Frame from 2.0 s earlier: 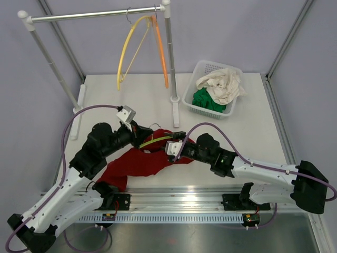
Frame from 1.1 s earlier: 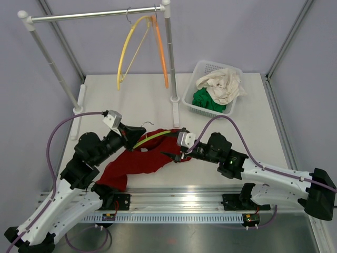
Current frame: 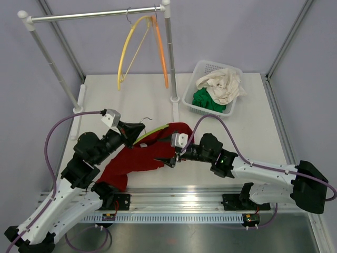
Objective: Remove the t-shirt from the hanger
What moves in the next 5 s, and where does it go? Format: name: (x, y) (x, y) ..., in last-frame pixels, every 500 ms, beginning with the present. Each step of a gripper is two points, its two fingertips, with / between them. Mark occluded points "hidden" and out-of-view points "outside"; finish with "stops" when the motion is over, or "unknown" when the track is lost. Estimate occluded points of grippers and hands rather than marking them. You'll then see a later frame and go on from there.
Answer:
robot's right gripper: (154, 158)/(157, 140) (143, 155)/(146, 140) (139, 147)/(139, 147) (147, 140)/(147, 140) (159, 129)/(159, 129) (163, 130)/(168, 124) (166, 131)/(174, 122) (168, 133)/(179, 120) (163, 129)/(176, 118) (170, 121)/(175, 118) (182, 115)/(182, 115)

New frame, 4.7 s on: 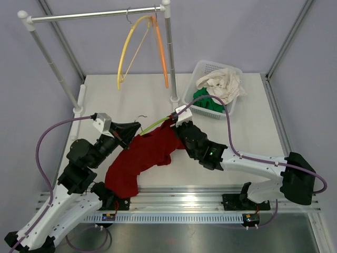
red t-shirt: (146, 153) (150, 149) (154, 147) (160, 147) (154, 153) (156, 154) (153, 154) (151, 154) stops
lime green hanger: (144, 140) (148, 137) (152, 135) (154, 132) (153, 133) (157, 131) (158, 133) (157, 135) (154, 137) stops
robot's left gripper: (140, 123)/(140, 123) (139, 123)/(139, 123) (140, 126)/(140, 126) (138, 128)/(138, 128) (140, 125)/(140, 125) (144, 121)/(144, 121) (144, 121)/(144, 121) (134, 126)/(134, 126) (133, 125)/(133, 125) (139, 122)/(139, 122) (140, 122)/(140, 122)
robot's right gripper: (176, 117)/(176, 117) (192, 112)/(192, 112) (201, 111)/(201, 111) (200, 111)/(200, 111) (176, 132)/(176, 132) (167, 148)/(167, 148) (160, 159)/(160, 159) (158, 163)/(160, 154) (158, 166)/(162, 148) (165, 149)/(175, 134) (175, 135)/(185, 127)

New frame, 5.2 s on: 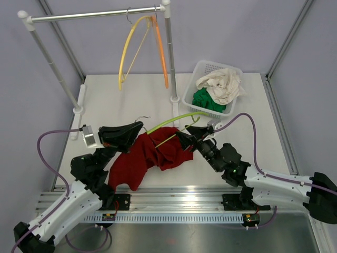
red t-shirt: (149, 155) (150, 156) (151, 156) (151, 156) (154, 155) (156, 158) stops
lime green hanger: (154, 137) (156, 137) (155, 137) (156, 136) (159, 133) (163, 131) (163, 129) (161, 126) (154, 125) (142, 125) (138, 124)
robot's left gripper: (142, 122)/(142, 122) (144, 125)/(144, 125) (143, 126)/(143, 126) (142, 126)/(142, 126) (143, 125)/(143, 125) (153, 125)/(154, 126) (154, 126)/(154, 126) (152, 121)/(152, 121) (142, 113)/(142, 113) (132, 117)/(132, 117) (126, 117)/(126, 117)
robot's right gripper: (176, 131)/(186, 125) (178, 126)/(184, 124) (179, 125)/(183, 124) (179, 122)/(182, 121) (184, 119)/(186, 118) (187, 118)/(187, 118) (186, 118)/(186, 118) (185, 120)/(192, 118) (178, 135)/(191, 126) (156, 160)/(167, 147) (149, 176)/(158, 162)

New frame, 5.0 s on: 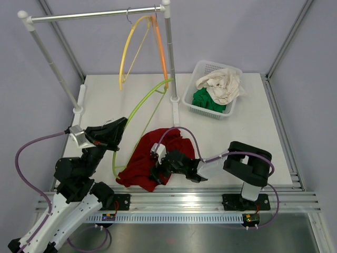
red t-shirt: (156, 159) (155, 156) (174, 145) (192, 118) (210, 86) (214, 75) (211, 87) (209, 92) stops
robot's left gripper: (126, 117)/(126, 118) (126, 118)/(127, 118) (126, 119)/(126, 119) (124, 120)/(124, 120) (124, 121)/(124, 121) (125, 120)/(125, 120) (126, 120)/(126, 120) (126, 120)/(126, 120) (127, 120)/(127, 120) (132, 120)/(132, 120) (134, 119)/(134, 119)
robot's right gripper: (149, 176)/(157, 162) (148, 167)/(153, 160) (178, 148)/(178, 147) (201, 106)/(201, 106) (217, 63)/(218, 63) (231, 34)/(231, 34) (211, 84)/(211, 84) (207, 90)/(209, 91) (206, 77)/(218, 81) (208, 82)/(223, 84) (211, 89)/(227, 88)

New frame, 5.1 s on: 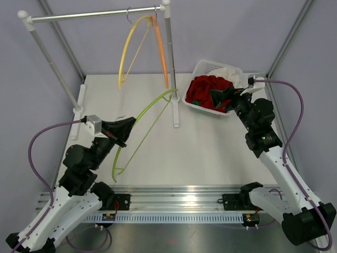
lime green hanger: (140, 131) (140, 134) (141, 139) (142, 143) (144, 145) (151, 141) (168, 138) (176, 144) stops
robot's left gripper: (135, 118)/(135, 118) (141, 116)/(141, 116) (146, 118)/(146, 118) (152, 123)/(152, 123) (154, 125)/(154, 125) (156, 126)/(157, 127) (153, 122)/(159, 128) (149, 117)/(159, 123) (159, 133)/(173, 143) (153, 132)/(170, 142) (152, 131)/(169, 141)
robot's right gripper: (211, 90)/(226, 89) (186, 109)/(201, 99) (168, 133)/(176, 115) (160, 134)/(164, 120) (161, 128)/(162, 122) (162, 125)/(162, 125) (164, 124)/(164, 124) (171, 120)/(179, 110) (192, 117)/(208, 114) (188, 128)/(201, 127) (188, 127)/(194, 127)

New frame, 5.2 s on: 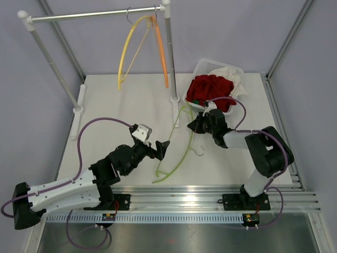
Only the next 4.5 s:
lime green hanger: (179, 144) (184, 139) (187, 138) (187, 129) (187, 124) (187, 120) (186, 121) (186, 120) (183, 118) (174, 118)
robot's left gripper: (152, 131)/(169, 141) (156, 133)/(172, 144) (154, 131)/(170, 142) (154, 126)/(171, 140) (167, 126)/(179, 146) (181, 131)/(189, 151) (189, 130)/(194, 144) (189, 131)/(193, 140) (187, 131)/(188, 131) (178, 132)/(179, 133)
robot's right gripper: (190, 125)/(190, 125) (192, 118)/(193, 118) (197, 116)/(198, 116) (200, 111)/(200, 111) (207, 112)/(207, 112) (208, 111)/(208, 111) (206, 112)/(207, 112) (206, 112)/(206, 112) (205, 109)/(208, 110) (197, 104)/(204, 107)

